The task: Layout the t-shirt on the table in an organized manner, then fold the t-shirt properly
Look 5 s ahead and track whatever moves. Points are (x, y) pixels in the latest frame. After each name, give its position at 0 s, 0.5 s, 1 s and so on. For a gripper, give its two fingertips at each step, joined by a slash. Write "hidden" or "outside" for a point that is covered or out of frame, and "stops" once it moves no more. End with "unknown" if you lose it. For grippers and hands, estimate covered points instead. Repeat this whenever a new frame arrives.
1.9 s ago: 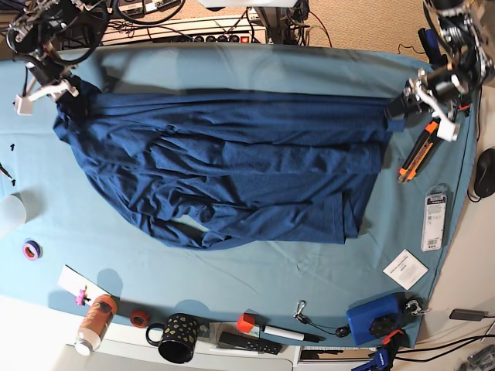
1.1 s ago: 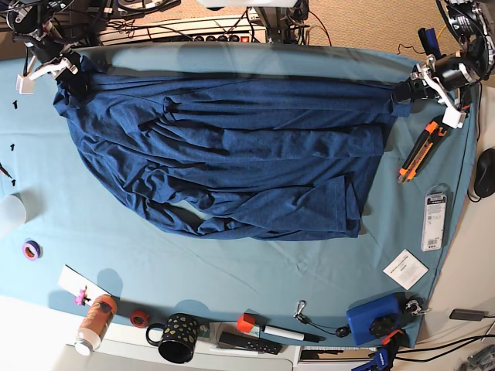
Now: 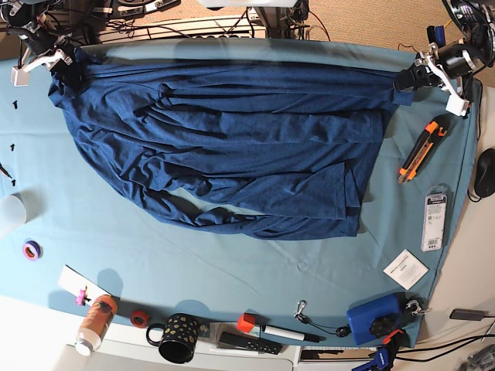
robot's left gripper: (406, 91)/(405, 91) (413, 92)/(400, 91) (425, 99)/(412, 99) (442, 112)/(429, 113) (440, 145)/(426, 142) (445, 165)/(431, 161) (446, 169)/(432, 165) (387, 205)/(370, 193) (346, 190)/(333, 169) (340, 185)/(330, 167) (341, 177)/(331, 159)
robot's right gripper: (82, 77)/(81, 76) (86, 78)/(76, 72) (64, 87)/(53, 82) (24, 150)/(12, 145) (49, 159)/(34, 157) (74, 162)/(57, 162) (73, 168)/(56, 168) stops

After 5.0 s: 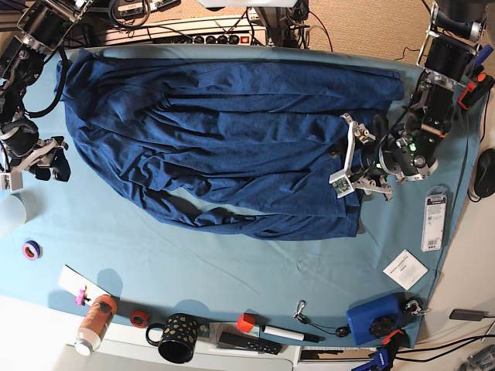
robot's left gripper: (341, 177)/(331, 159) (346, 188)/(339, 179) (341, 182)/(333, 169) (348, 199)/(339, 187) (339, 192)/(329, 179) (334, 186)/(333, 185) (349, 223)/(348, 222) (343, 222)/(342, 222) (327, 220)/(326, 219) stops
robot's right gripper: (71, 171)/(55, 172) (72, 171)/(55, 172) (71, 172)/(55, 172) (77, 171)/(60, 171) (88, 170)/(71, 169) (88, 170)/(71, 170) (82, 189)/(66, 189) (99, 177)/(78, 181) (104, 171)/(83, 175) (109, 163)/(91, 164) (101, 162)/(100, 162)

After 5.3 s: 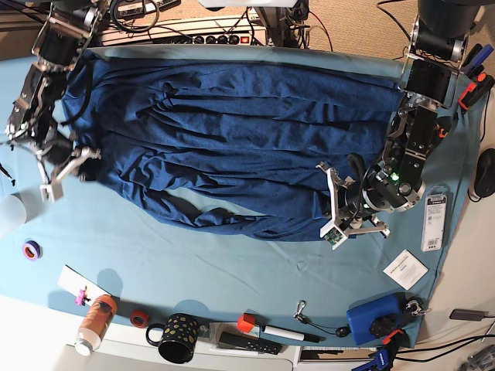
robot's left gripper: (327, 220)/(326, 219) (329, 224)/(328, 223) (356, 238)/(355, 237) (364, 203)/(363, 203) (354, 195)/(353, 194) (380, 189)/(379, 189) (381, 177)/(380, 176) (383, 155)/(383, 154) (389, 154)/(388, 154) (398, 162)/(381, 152) outside/(479, 180)
robot's right gripper: (99, 172)/(98, 172) (99, 192)/(99, 192) (108, 185)/(107, 185) (118, 172)/(117, 172) (113, 154)/(112, 154) (79, 141)/(78, 141) (84, 119)/(83, 120) (81, 111)/(81, 111) (78, 107)/(77, 107) (73, 137)/(56, 140) (63, 183)/(45, 186)

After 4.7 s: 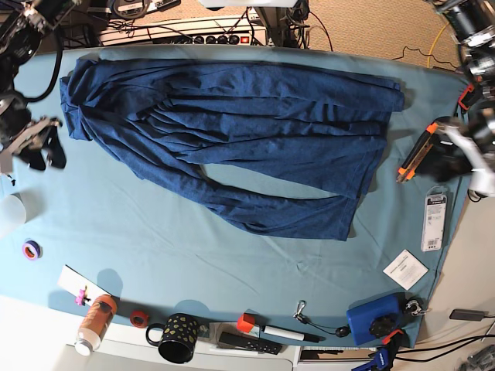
blue t-shirt: (234, 134) (234, 134) (234, 134) (234, 134) (236, 133) (239, 126) stops
robot's left gripper: (433, 182)/(416, 174) outside/(481, 179) outside/(481, 178) outside/(481, 178) outside/(481, 178) outside/(481, 178) outside/(481, 178) outside/(481, 178) (480, 166)/(466, 163) (465, 156)/(451, 153) (465, 156)/(451, 153)
robot's right gripper: (67, 156)/(50, 159) (78, 182)/(60, 186) (151, 188)/(133, 197) (185, 181)/(169, 188) (211, 178)/(211, 178) (236, 118)/(236, 119) (243, 83)/(231, 103) (256, 207)/(235, 221) (277, 192)/(262, 196) (313, 174)/(313, 174) (329, 193)/(329, 193)

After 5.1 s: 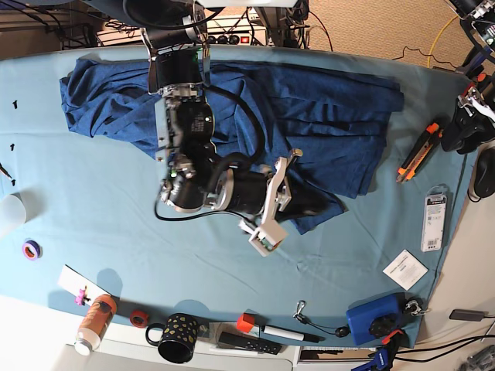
robot's left gripper: (465, 156)/(451, 153) (465, 156)/(451, 153) (463, 155)/(450, 152) (462, 152)/(448, 150) (461, 151)/(448, 148) (461, 151)/(448, 148) (435, 125)/(421, 119) (394, 135)/(377, 127) (397, 131)/(383, 129) (363, 125)/(350, 121) (354, 131)/(340, 128)
robot's right gripper: (325, 197)/(325, 197) (290, 195)/(270, 202) (302, 186)/(298, 187) (317, 201)/(316, 201) (370, 114)/(369, 115) (355, 141)/(342, 160) (262, 225)/(239, 235) (153, 202)/(132, 204) (65, 167)/(48, 164) (68, 159)/(51, 155) (68, 159)/(51, 155)

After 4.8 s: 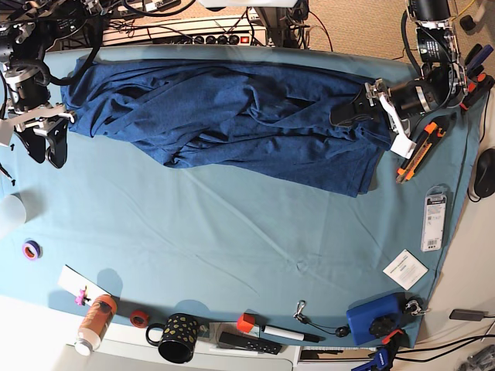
blue t-shirt: (233, 118) (233, 118) (228, 118) (223, 117) (218, 116) (197, 112) (174, 108) stops
robot's left gripper: (350, 129)/(337, 125) (358, 138)/(344, 136) (347, 142)/(345, 142) (340, 141)/(339, 141) (325, 144)/(324, 144) (263, 124)/(262, 123) (182, 112)/(181, 110) (172, 127)/(160, 104) (116, 74)/(113, 47) (167, 153)/(167, 153) (202, 131)/(201, 130)
robot's right gripper: (68, 159)/(51, 155) (68, 159)/(51, 155) (68, 159)/(51, 155) (64, 156)/(46, 152) (43, 153)/(25, 147) (31, 147)/(14, 139) (33, 139)/(15, 131) (34, 141)/(17, 133) (34, 141)/(17, 133) stops

